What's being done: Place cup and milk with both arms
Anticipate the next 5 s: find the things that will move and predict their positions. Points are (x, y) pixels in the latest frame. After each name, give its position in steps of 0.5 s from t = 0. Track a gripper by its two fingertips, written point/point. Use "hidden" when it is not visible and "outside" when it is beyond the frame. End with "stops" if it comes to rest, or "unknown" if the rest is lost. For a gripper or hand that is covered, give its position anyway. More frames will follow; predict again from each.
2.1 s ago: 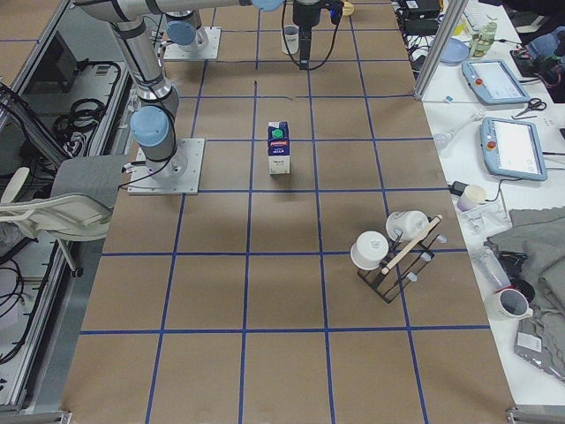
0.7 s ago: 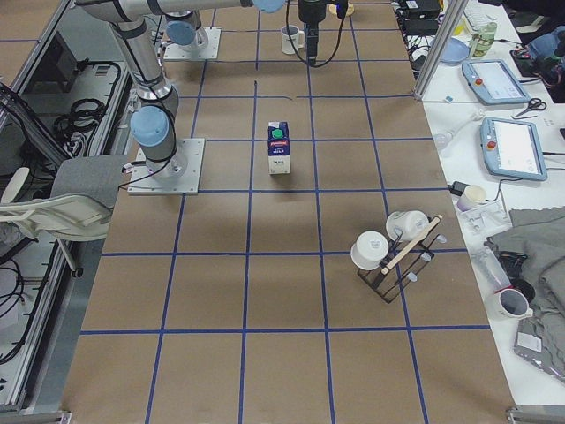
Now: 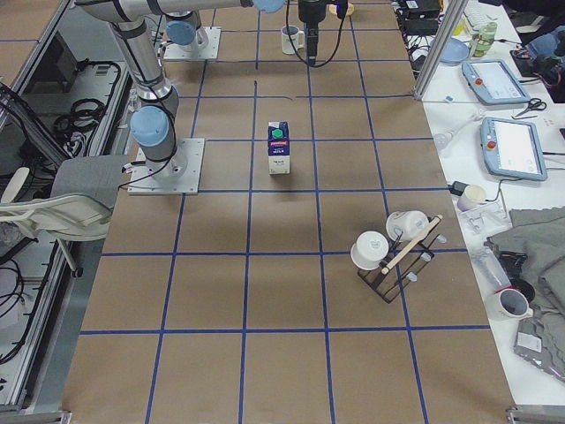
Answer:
white mug: (290, 40) (290, 40) (290, 40) (290, 40) (290, 40) (290, 40) (290, 40) (305, 41) (320, 42) (332, 44) (331, 58)
robot's left gripper: outside outside outside outside (292, 9)/(293, 19) (289, 24)/(290, 32) (291, 31)/(292, 36) (292, 34)/(292, 34) (309, 26)/(310, 26) (329, 38)/(330, 38) (341, 60)/(342, 60)
robot's right gripper: (312, 48)/(312, 65) (312, 48)/(311, 65) (311, 48)/(311, 65) (311, 47)/(311, 64) (309, 47)/(309, 64) (309, 47)/(309, 64) (309, 47)/(309, 64) (309, 47)/(309, 64) (309, 47)/(309, 64) (309, 50)/(309, 67) (307, 59)/(308, 76)

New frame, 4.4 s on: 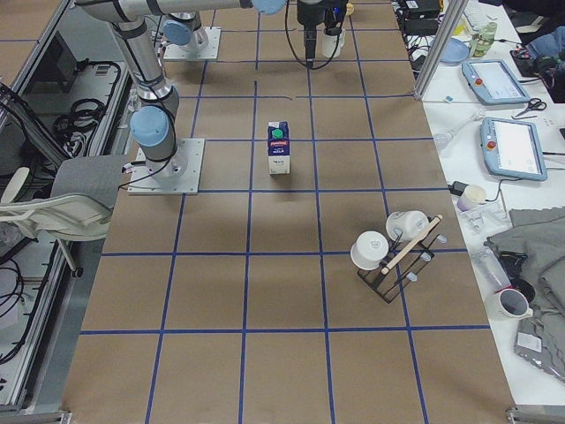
white mug: (332, 42) (331, 56) (329, 70) (328, 82) stops
blue and white milk carton: (279, 148) (279, 148) (279, 148) (279, 148) (279, 148) (279, 148) (279, 147) (280, 147) (304, 136) (331, 123) (340, 111)
robot's left gripper: (326, 36)/(327, 36) (341, 57)/(342, 57) (333, 75)/(334, 75) (324, 76)/(324, 77) (323, 73)/(326, 77) (327, 40)/(334, 51) outside/(326, 7) outside stops
robot's right gripper: (309, 50)/(309, 67) (308, 57)/(308, 74) (301, 84)/(303, 103) (287, 116)/(287, 136) (281, 118)/(281, 138) (278, 125)/(279, 144) (277, 131)/(278, 144) (278, 132)/(278, 143) (294, 125)/(295, 137) (333, 107)/(336, 118) (341, 90)/(343, 100)

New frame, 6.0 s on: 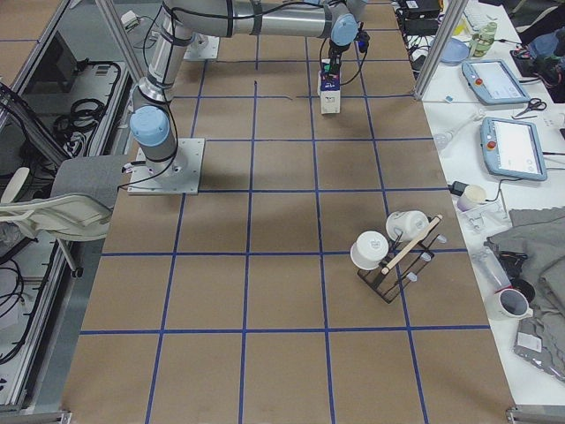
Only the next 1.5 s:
robot's right gripper: (328, 71)/(328, 80) (327, 71)/(328, 80) (332, 66)/(333, 80) (327, 44)/(328, 60)

